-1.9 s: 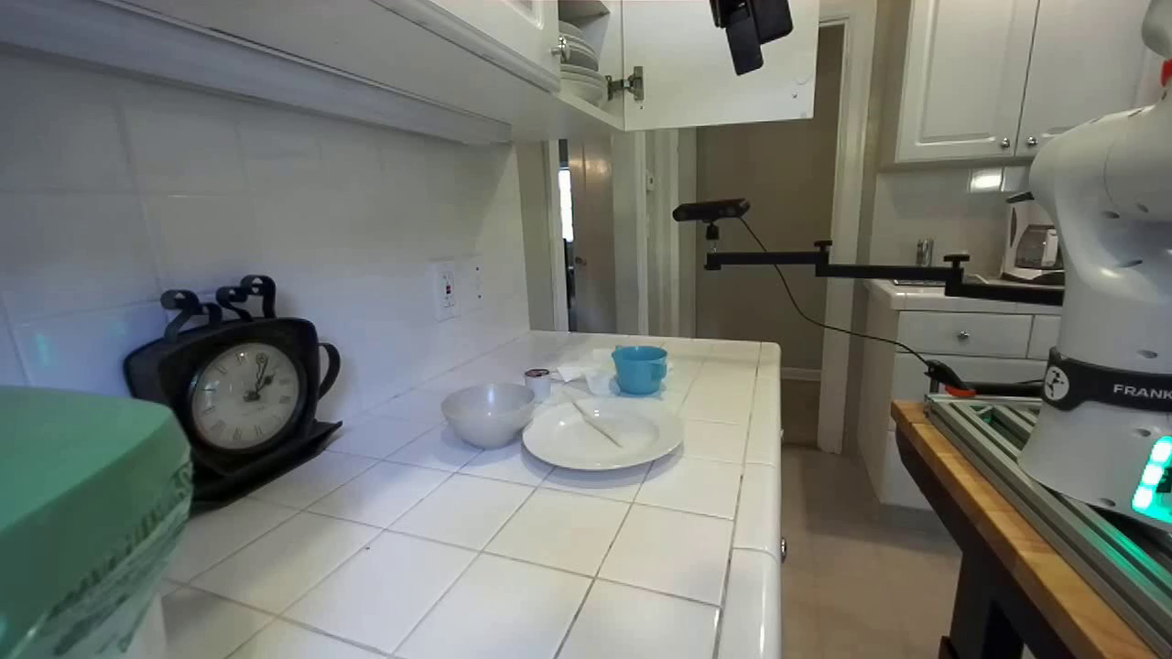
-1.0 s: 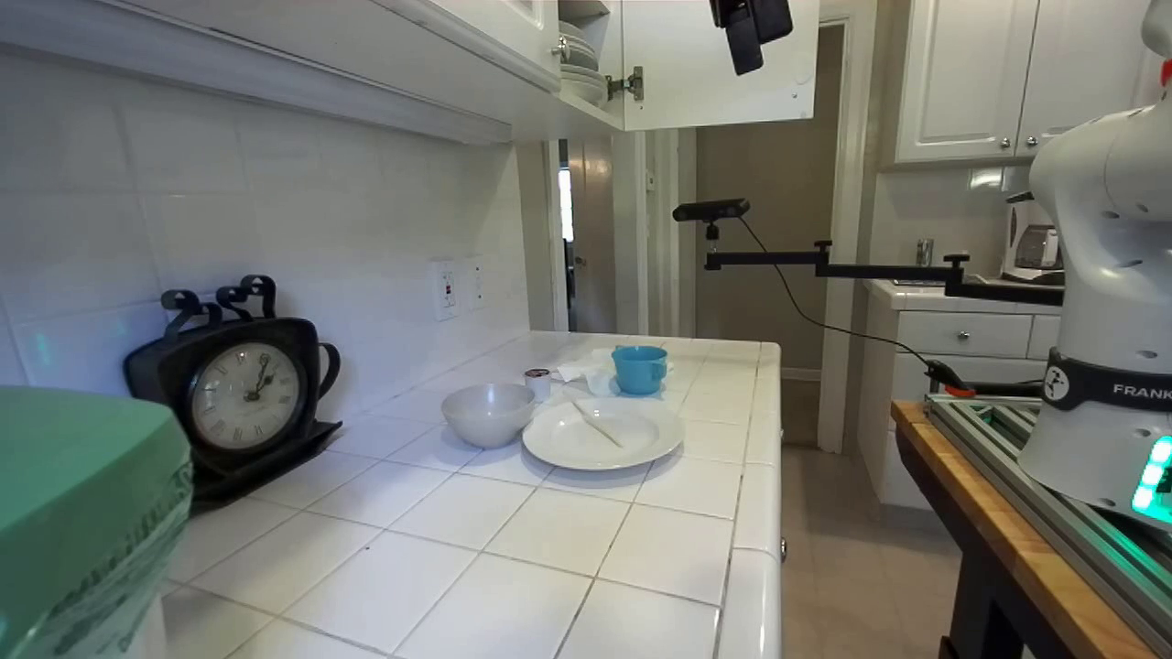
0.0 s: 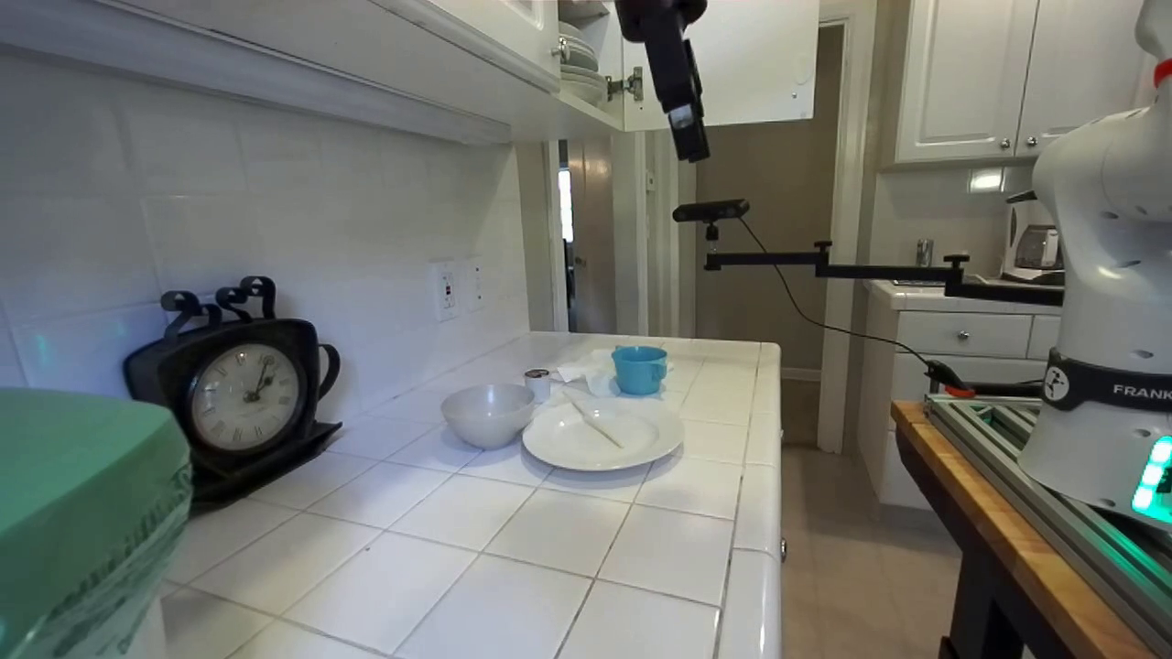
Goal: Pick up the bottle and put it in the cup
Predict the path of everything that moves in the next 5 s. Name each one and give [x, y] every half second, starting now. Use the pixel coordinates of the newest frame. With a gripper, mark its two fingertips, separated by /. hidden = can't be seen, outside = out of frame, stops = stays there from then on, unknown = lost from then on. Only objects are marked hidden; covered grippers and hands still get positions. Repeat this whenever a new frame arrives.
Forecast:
gripper: [698, 160]/[691, 158] [673, 229]/[653, 238] [664, 264]/[647, 283] [637, 284]/[613, 301] [634, 288]/[608, 305] [620, 296]/[592, 315] [605, 321]/[575, 339] [584, 337]/[551, 354] [569, 357]/[533, 373] [559, 364]/[524, 380] [545, 372]/[525, 382]

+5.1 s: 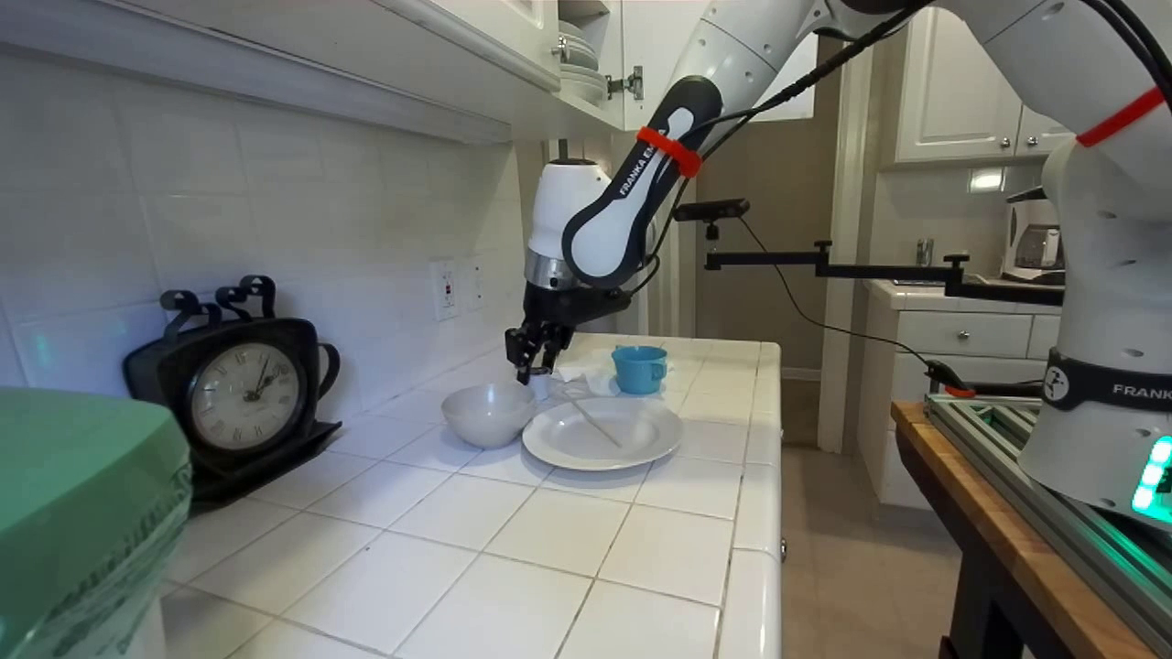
small white bottle with dark lid: [538, 384] [542, 371] [565, 349] [597, 331] [633, 321] [649, 326] [639, 337] [629, 351] stops
gripper: [545, 372]/[524, 381] [549, 358]/[528, 368] [571, 335]/[550, 344] [601, 320]/[580, 328] [643, 305]/[620, 315] [663, 314]/[638, 323] [649, 326]/[623, 332] [636, 340]/[611, 345] stops

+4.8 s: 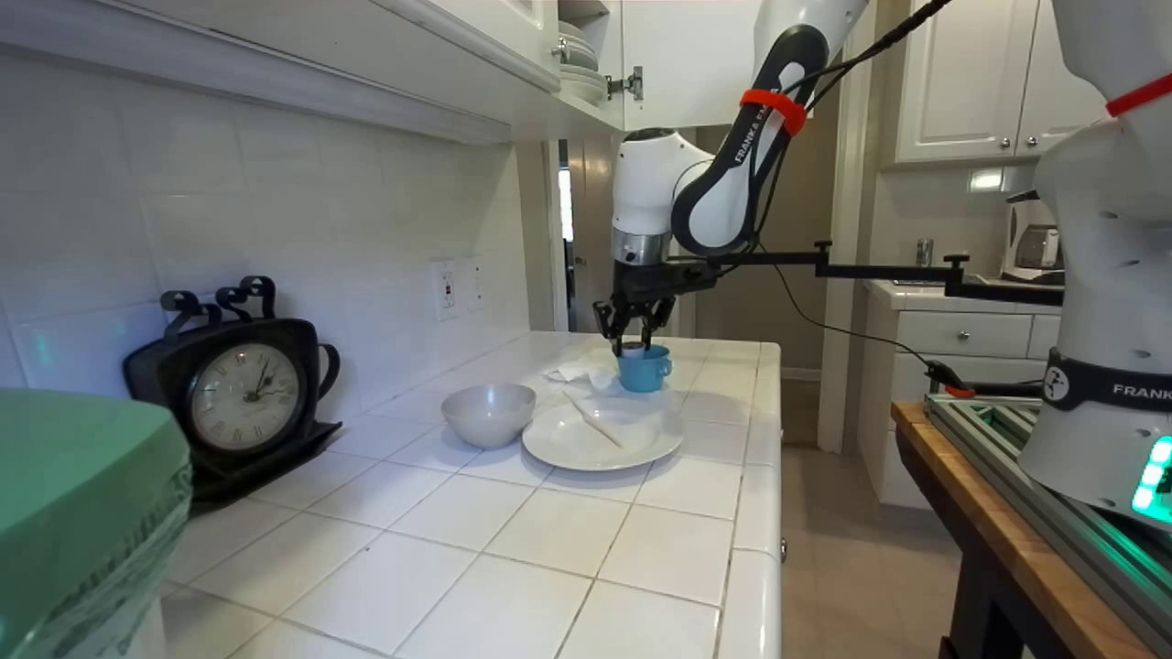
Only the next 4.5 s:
gripper: [642, 347]/[617, 353] [638, 339]/[613, 345] [650, 338]/[625, 344] [659, 345]/[633, 351] [655, 349]/[629, 355] [657, 339]/[613, 348] [655, 311]/[610, 321] [659, 278]/[621, 295] [665, 269]/[636, 279] [680, 268]/[656, 276]

